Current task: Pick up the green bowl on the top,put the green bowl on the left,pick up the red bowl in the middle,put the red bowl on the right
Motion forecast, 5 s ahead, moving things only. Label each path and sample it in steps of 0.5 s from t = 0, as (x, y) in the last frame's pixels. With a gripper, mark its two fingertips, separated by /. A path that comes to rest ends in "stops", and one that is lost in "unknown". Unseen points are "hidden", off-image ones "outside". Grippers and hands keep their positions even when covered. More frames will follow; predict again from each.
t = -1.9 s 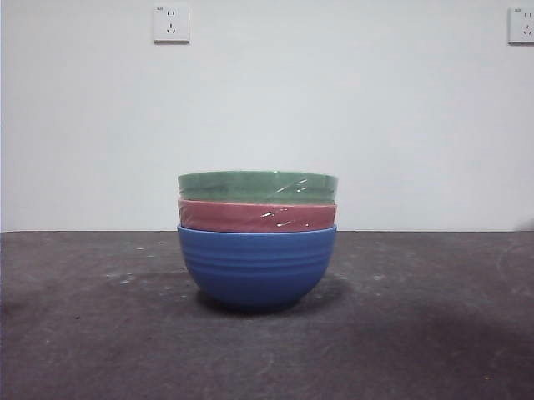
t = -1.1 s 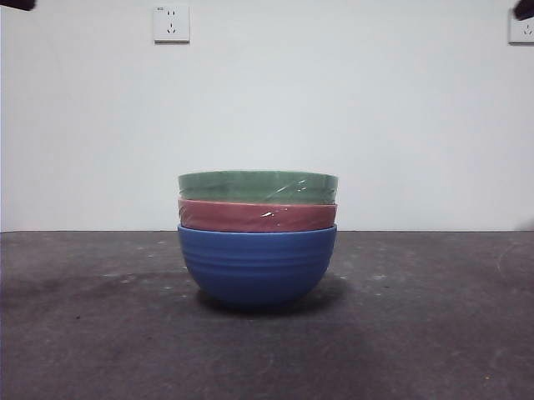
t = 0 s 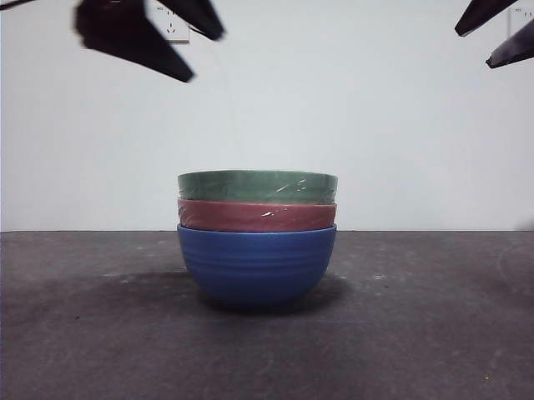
green bowl: (258, 213) (258, 213) (258, 211) (250, 160) (138, 180) (76, 234) (76, 274) stops
red bowl: (257, 241) (257, 241) (257, 241) (252, 240) (252, 240) (253, 240) (253, 240) (252, 240) (252, 240) (252, 240) (260, 226)
left gripper: (219, 36)/(189, 78) (278, 134)/(253, 145) (268, 181)/(262, 178) (270, 125)/(264, 122) (169, 146)/(163, 143) (116, 203)/(110, 199) (118, 249)/(94, 236) (111, 54)/(70, 67) outside outside outside
right gripper: (459, 33)/(489, 64) (459, 33)/(489, 64) (459, 33)/(489, 64) (459, 33)/(489, 64) (459, 33)/(489, 64) (459, 33)/(489, 64) (454, 28)/(484, 61) (351, 12)/(385, 55) (198, 151)/(230, 162) (205, 220)/(227, 213) (214, 196)/(224, 192)

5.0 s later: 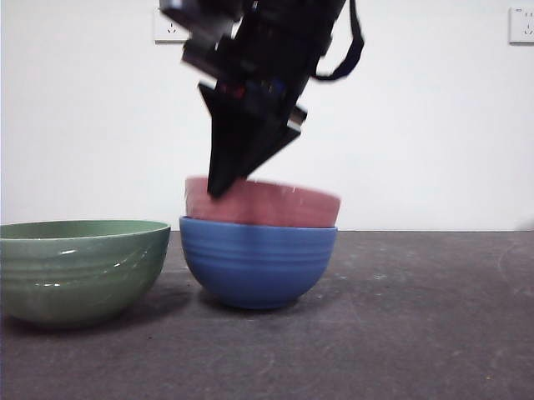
red bowl: (260, 225) (424, 66) (449, 225) (431, 272) stops
right gripper: (214, 195)/(224, 191) (373, 41)/(382, 36) (392, 196)/(402, 191) (357, 234)/(373, 228) (382, 10)/(402, 16) (471, 32)/(480, 37) (522, 46)/(524, 52) stops

